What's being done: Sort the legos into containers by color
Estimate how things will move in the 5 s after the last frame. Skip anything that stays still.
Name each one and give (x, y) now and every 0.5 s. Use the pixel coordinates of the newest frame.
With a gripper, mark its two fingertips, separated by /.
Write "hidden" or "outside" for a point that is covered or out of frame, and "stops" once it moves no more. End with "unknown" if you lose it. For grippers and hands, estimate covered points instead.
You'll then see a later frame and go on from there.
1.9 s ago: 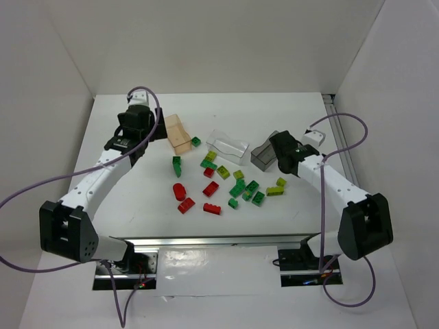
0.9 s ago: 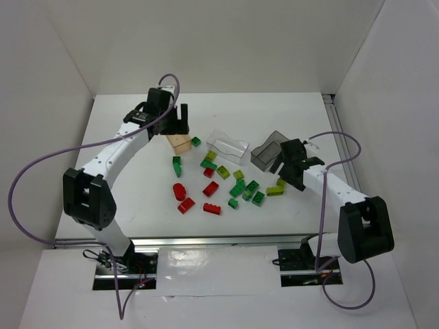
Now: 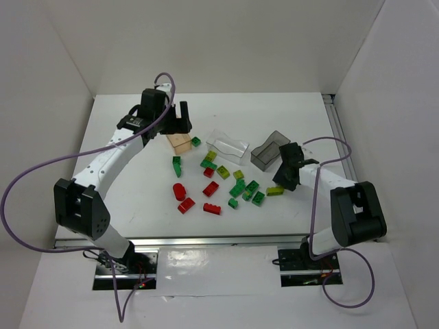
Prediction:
long lime brick: (275, 191) (275, 191) (275, 191) (275, 191) (275, 191) (275, 191) (273, 187) (260, 165) (238, 146) hidden hidden
robot's left gripper: (168, 126)/(190, 126) (168, 122)/(190, 123) (168, 123)/(190, 124) (160, 132)/(182, 130) (161, 132)/(183, 131) (163, 135)/(185, 134) (163, 136)/(184, 135) (163, 136)/(184, 135) stops
robot's right gripper: (278, 182)/(285, 186) (280, 152)/(287, 156) (247, 138)/(255, 140) (224, 138)/(238, 140) (248, 152)/(267, 157) (267, 190)/(285, 202) (269, 186)/(281, 197) (265, 171)/(269, 174) (233, 138)/(240, 140) (234, 151)/(240, 152) (220, 176)/(234, 172)

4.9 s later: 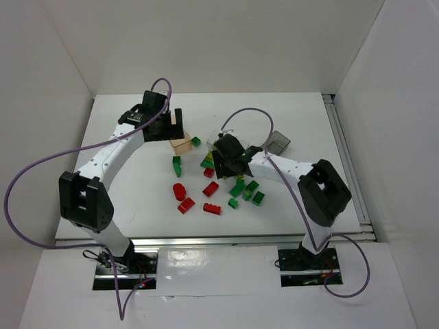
robot's left gripper: (160, 138)/(182, 136) (159, 141)/(181, 139) (157, 142)/(180, 140) (157, 146)/(179, 145) (156, 146)/(178, 144) (156, 147)/(178, 145) (154, 147)/(176, 145) (152, 147)/(174, 145) (153, 147)/(175, 145) (151, 146)/(173, 144) (148, 145)/(171, 143)
robot's right gripper: (220, 173)/(235, 170) (217, 175)/(229, 171) (221, 162)/(229, 160) (228, 142)/(244, 142) (228, 161)/(248, 160) (231, 177)/(243, 174) (231, 151)/(239, 150) (229, 144)/(246, 144) (211, 158)/(226, 157) (199, 158)/(216, 159) (204, 156)/(210, 157)

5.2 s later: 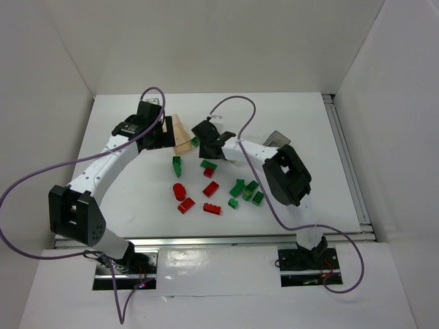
long green brick: (237, 190) (237, 190) (237, 190) (237, 190) hidden hidden hidden (233, 181) (233, 180) (233, 179) hidden
robot's right gripper: (204, 154)/(211, 154) (216, 137)/(223, 138) (227, 144)/(235, 145) (228, 180)/(245, 182) (224, 192)/(241, 195) (228, 190)/(239, 192) (229, 177)/(235, 178) (232, 170)/(243, 171) (227, 181)/(240, 181) (228, 180)/(235, 180) (258, 150)/(265, 152)

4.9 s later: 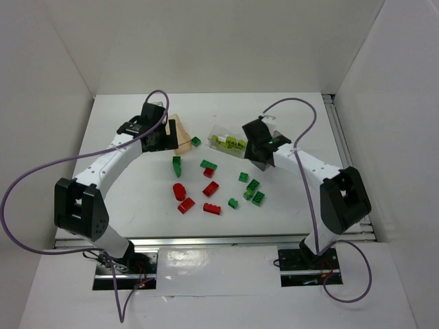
medium green brick: (253, 185) (253, 185) (253, 185) hidden hidden hidden hidden (276, 147) (276, 147) hidden hidden
robot's right gripper: (250, 155)/(257, 156) (261, 146)/(275, 151) (248, 170)/(266, 174) (247, 187)/(263, 191) (248, 174)/(256, 176) (263, 145)/(274, 149) (256, 160)/(273, 164) (254, 197)/(270, 202) (256, 197)/(263, 199) (262, 157)/(267, 159) (261, 148)/(274, 151)

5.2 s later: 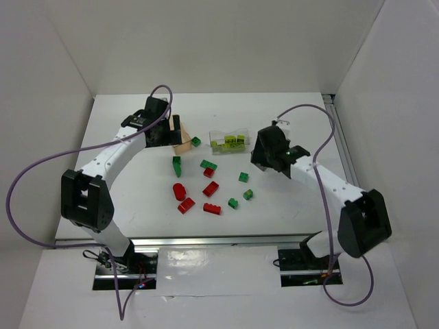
small green brick: (244, 177) (244, 177) hidden (244, 177) (244, 177) (244, 177) (244, 177) hidden (261, 156) hidden (261, 156)
small green brick with lime mark: (248, 195) (248, 195) (248, 189) (252, 175) (260, 162) hidden hidden hidden (265, 159) hidden (265, 159)
robot's right gripper: (255, 158)/(271, 162) (243, 188)/(261, 192) (245, 193)/(252, 194) (254, 156)/(263, 158) (258, 145)/(274, 149) (239, 172)/(256, 174) (238, 176)/(245, 177) (254, 146)/(261, 147) (260, 148)/(271, 151) (228, 199)/(246, 192) (228, 207)/(238, 202)

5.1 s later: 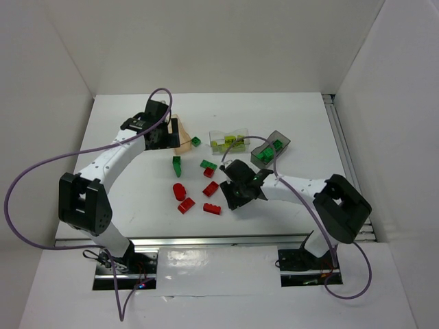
long lime brick: (233, 146) (233, 146) (233, 146) (233, 146) hidden hidden hidden hidden hidden (241, 140) hidden
small green brick: (176, 160) (176, 160) (176, 160) (176, 160) (173, 160) (166, 160) (160, 160) stops
robot's left gripper: (153, 147)/(175, 145) (153, 147)/(176, 145) (169, 151)/(190, 151) (187, 155)/(203, 155) (189, 154)/(202, 154) (168, 155)/(183, 153) (158, 145)/(175, 142) (122, 135)/(141, 127) (122, 137)/(140, 128) (124, 136)/(142, 128) (130, 145)/(150, 138)
robot's right gripper: (229, 206)/(237, 202) (253, 169)/(259, 168) (272, 142)/(278, 143) (273, 135)/(286, 139) (275, 140)/(289, 144) (218, 153)/(231, 150) (193, 150)/(204, 144) (187, 150)/(200, 144) (191, 147)/(206, 142) (193, 141)/(200, 139) (233, 124)/(241, 124)

